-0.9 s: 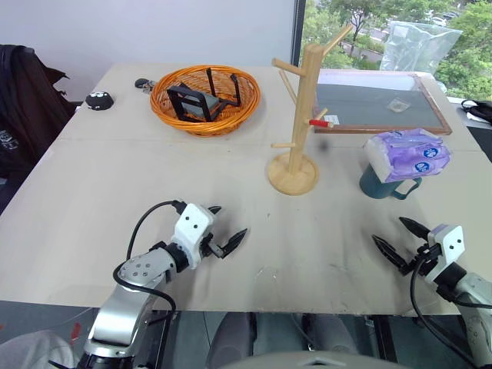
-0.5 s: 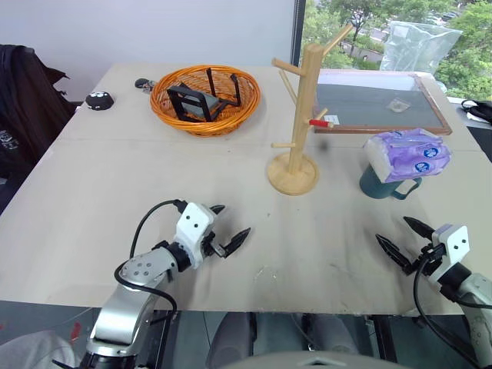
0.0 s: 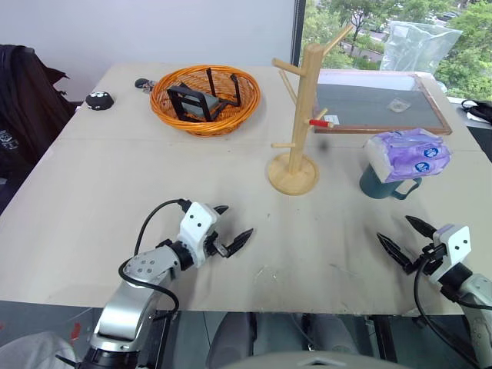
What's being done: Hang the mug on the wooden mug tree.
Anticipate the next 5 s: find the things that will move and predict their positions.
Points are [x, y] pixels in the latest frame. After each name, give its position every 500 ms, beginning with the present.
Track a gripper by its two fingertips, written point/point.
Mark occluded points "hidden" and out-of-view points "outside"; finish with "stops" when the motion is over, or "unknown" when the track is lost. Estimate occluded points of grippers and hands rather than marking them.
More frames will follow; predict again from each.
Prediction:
purple tissue pack: [407, 155] [408, 152] [409, 149] [432, 137] [485, 140] [490, 194] [490, 218] stops
teal mug with yellow interior: [390, 173] [390, 173] [390, 173] [391, 173] [393, 174] [391, 173] [390, 173] [386, 171] [385, 175] [364, 166] [339, 153]
left gripper: [229, 207]/[254, 228] [245, 194]/[268, 222] [260, 182]/[282, 215] [278, 174]/[298, 211] [298, 179]/[315, 222] [301, 189]/[312, 231] [302, 187]/[313, 228] [301, 181]/[314, 222] [297, 178]/[312, 217] [272, 163]/[292, 197] [241, 145]/[268, 173]
right gripper: [377, 233]/[405, 215] [375, 202]/[400, 185] [373, 170]/[396, 156] [396, 146]/[416, 136] [450, 146]/[472, 138] [447, 185]/[480, 177] [411, 197]/[443, 194] [395, 185]/[416, 183] [402, 182]/[411, 179] [382, 163]/[386, 158] [355, 139]/[356, 132]

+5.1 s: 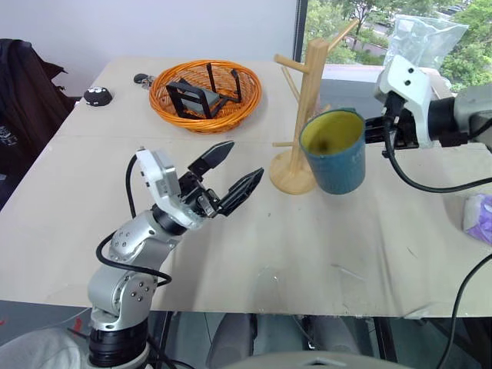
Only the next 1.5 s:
teal mug with yellow interior: [334, 151] [327, 152] [320, 152] [311, 151]
left gripper: [234, 141]/[264, 168] [235, 158]/[264, 184] [238, 178]/[266, 202] [238, 204]/[263, 228]
right gripper: [350, 135]/[350, 127] [352, 151]/[358, 138] [360, 169]/[374, 151] [372, 194]/[394, 173]

